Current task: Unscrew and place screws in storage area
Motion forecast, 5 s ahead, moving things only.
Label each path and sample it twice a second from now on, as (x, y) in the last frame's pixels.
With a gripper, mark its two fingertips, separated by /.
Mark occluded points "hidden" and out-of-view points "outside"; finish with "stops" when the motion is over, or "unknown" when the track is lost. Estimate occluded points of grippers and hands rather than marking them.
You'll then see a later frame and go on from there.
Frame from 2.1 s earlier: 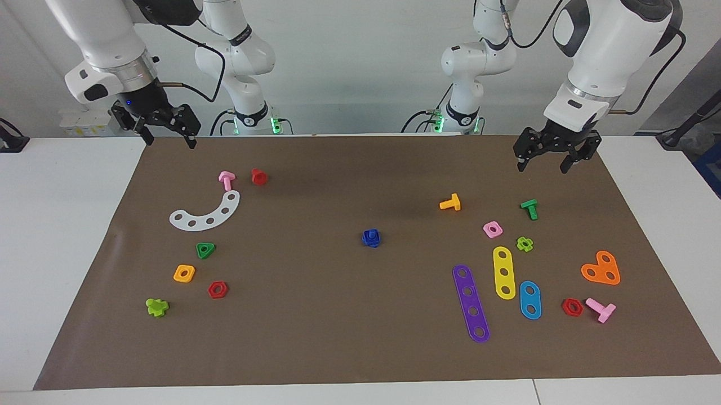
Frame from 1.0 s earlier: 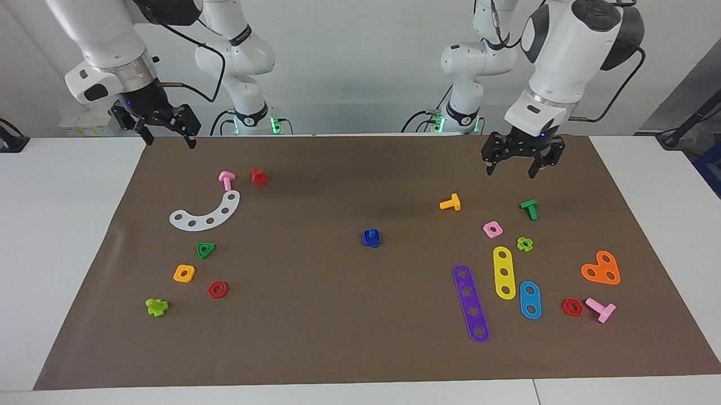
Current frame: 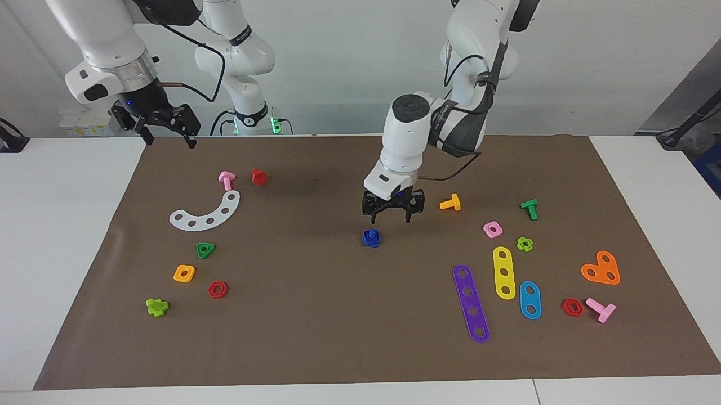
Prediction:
robot's left gripper: (378, 218)/(411, 216) (366, 237)/(396, 236) (358, 235)/(385, 234) (358, 235)/(383, 235) (359, 236)/(382, 236) (361, 237)/(382, 237) (363, 238)/(382, 238) stops

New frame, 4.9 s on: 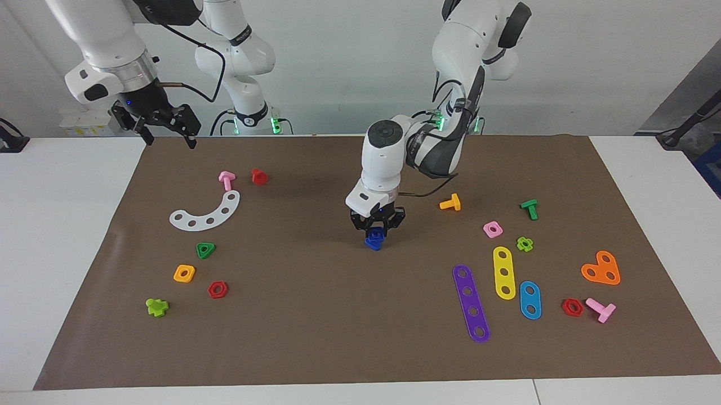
blue square nut: (375, 234) (396, 240) (450, 251) (458, 244) stops
robot's left gripper: (367, 236)/(382, 235) (394, 244)/(411, 242) (451, 250)/(468, 251) (458, 240)/(476, 243) (467, 239)/(494, 241) (522, 201)/(552, 200) (530, 176)/(570, 175) (525, 176)/(564, 177) (523, 175)/(561, 177) (522, 176)/(560, 178) (537, 171)/(576, 172)
robot's right gripper: (152, 142)/(192, 145) (152, 142)/(192, 145) (152, 141)/(192, 145) (153, 149)/(194, 151) (171, 165)/(213, 166) (288, 187)/(327, 188) (345, 221)/(380, 221) (361, 233)/(391, 234) (363, 237)/(380, 238) stops

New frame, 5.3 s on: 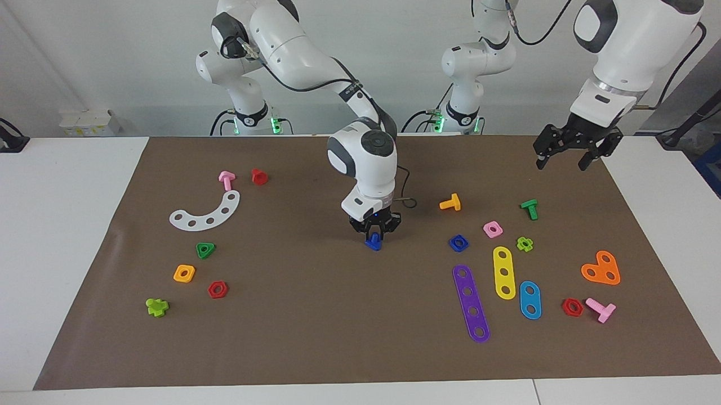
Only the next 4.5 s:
blue triangular-head screw: (374, 241) (373, 241) (324, 238) (267, 239) (234, 248) (231, 253) stops
robot's left gripper: (547, 152)/(588, 153) (560, 146)/(601, 147) (552, 155)/(593, 155) (565, 155)/(606, 154) (559, 155)/(599, 154) stops
robot's right gripper: (368, 239)/(381, 239) (371, 239)/(377, 239) (348, 233)/(355, 233) (253, 236)/(261, 237) (227, 248)/(233, 248) (226, 250)/(233, 250) (209, 251)/(237, 252) (166, 208)/(203, 213) (136, 138)/(175, 145) (140, 142)/(179, 148)

